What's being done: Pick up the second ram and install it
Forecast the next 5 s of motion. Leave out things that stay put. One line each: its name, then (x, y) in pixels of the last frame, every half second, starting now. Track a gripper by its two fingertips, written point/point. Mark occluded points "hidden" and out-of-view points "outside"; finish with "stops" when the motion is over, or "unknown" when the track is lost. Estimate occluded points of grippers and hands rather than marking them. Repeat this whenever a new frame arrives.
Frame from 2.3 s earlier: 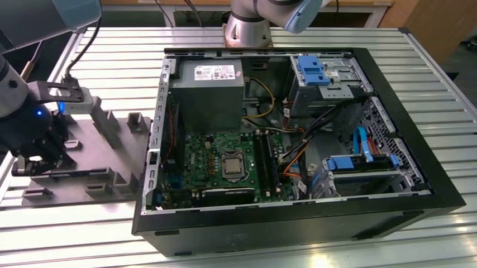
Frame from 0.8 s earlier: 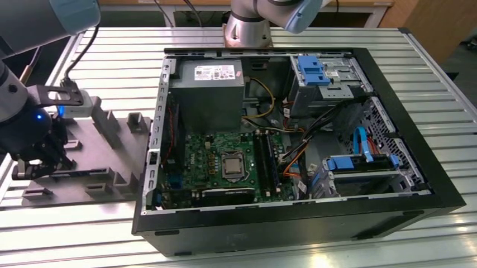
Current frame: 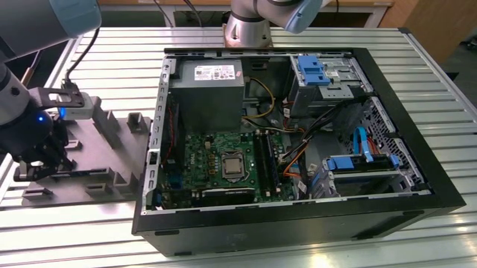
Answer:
gripper: (69, 172)/(69, 173) (69, 173)/(69, 173) (70, 172)/(69, 174) (71, 168)/(67, 178) (70, 168)/(67, 178) stops

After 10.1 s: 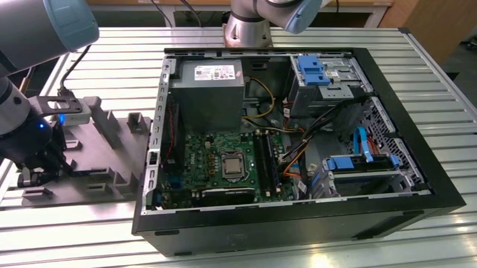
RAM stick: (71, 175) (71, 175) (71, 175) (71, 175) (71, 175) (70, 174) (69, 173) (68, 172) (67, 171) (66, 170) (64, 168)
gripper: (69, 176)/(68, 179) (68, 177)/(68, 178) (68, 177)/(68, 178) (68, 177)/(68, 178) (68, 177)/(68, 178) (68, 177)/(68, 178) (67, 176)/(67, 176) (66, 175)/(66, 175) (65, 173)/(65, 174) (64, 172)/(63, 173) (62, 170)/(62, 171)

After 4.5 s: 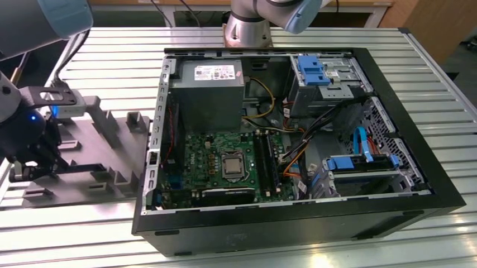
RAM stick: (66, 170) (64, 168) (63, 166) (62, 164) (60, 162) (59, 160) (57, 159) (56, 158) (55, 157) stops
gripper: (64, 172)/(63, 173) (62, 170)/(62, 171) (60, 169)/(60, 169) (58, 167)/(58, 168) (56, 165)/(56, 166) (54, 164)/(54, 164) (53, 162)/(53, 163) (52, 161)/(52, 162) (51, 160)/(51, 161) stops

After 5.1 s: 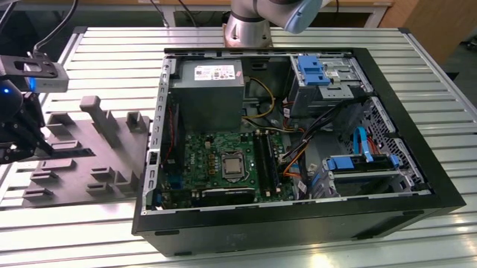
RAM stick: (53, 154) (52, 153) (51, 152) (51, 151) (50, 150) (49, 149) (47, 148) (46, 147) (44, 145) stops
gripper: (48, 158)/(47, 159) (46, 157)/(46, 157) (45, 156)/(45, 156) (44, 155)/(44, 155) (43, 154)/(42, 154) (42, 153)/(41, 153) (40, 151)/(40, 152) (39, 150)/(39, 151) (38, 149)/(37, 150) stops

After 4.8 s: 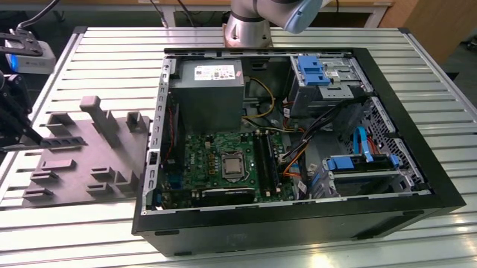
RAM stick: (42, 144) (41, 142) (40, 141) (39, 139) (37, 137) (35, 135) (33, 132) (32, 130) (30, 128) stops
gripper: (36, 147)/(36, 148) (35, 146)/(34, 147) (33, 145)/(33, 145) (31, 143)/(31, 143) (29, 141)/(29, 141) (27, 138)/(27, 139) (25, 136)/(25, 137) (23, 134)/(23, 135) (21, 132)/(21, 133) stops

